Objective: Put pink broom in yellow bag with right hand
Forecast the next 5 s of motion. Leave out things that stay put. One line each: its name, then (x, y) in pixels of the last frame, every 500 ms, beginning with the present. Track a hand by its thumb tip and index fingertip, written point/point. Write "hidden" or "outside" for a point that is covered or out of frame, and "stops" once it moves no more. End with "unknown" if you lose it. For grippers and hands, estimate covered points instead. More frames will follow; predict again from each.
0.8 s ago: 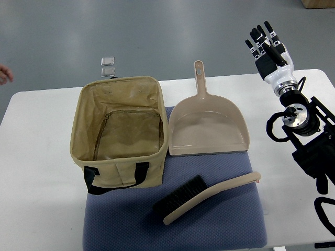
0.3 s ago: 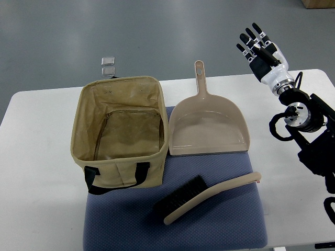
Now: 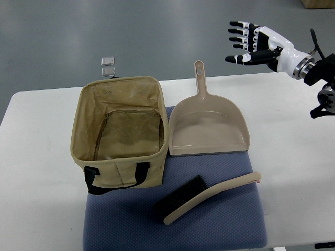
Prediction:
pink hand broom with black bristles: (203, 197) (203, 197) (203, 197) (203, 197) (204, 197) (208, 185) (214, 166) (225, 128) (239, 80) (209, 55) (168, 84)
black and white robot hand: (227, 59)/(231, 23) (240, 122)/(228, 88) (253, 184)/(224, 152) (248, 194)/(223, 168) (243, 190)/(227, 175) (243, 172)/(233, 164) (248, 150)/(237, 143) (264, 112)/(253, 106) (288, 65)/(277, 61) (257, 39)/(246, 36) (205, 65)/(195, 61)

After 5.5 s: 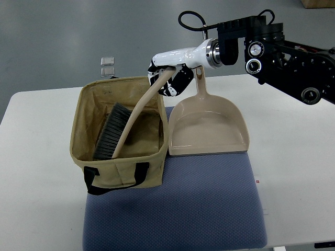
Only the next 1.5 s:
pink hand broom with black bristles: (133, 115) (131, 122) (129, 130) (127, 134)
black and white robot hand: (160, 92)/(152, 87) (169, 66)/(165, 53) (177, 41)/(178, 20) (183, 25)/(186, 0)

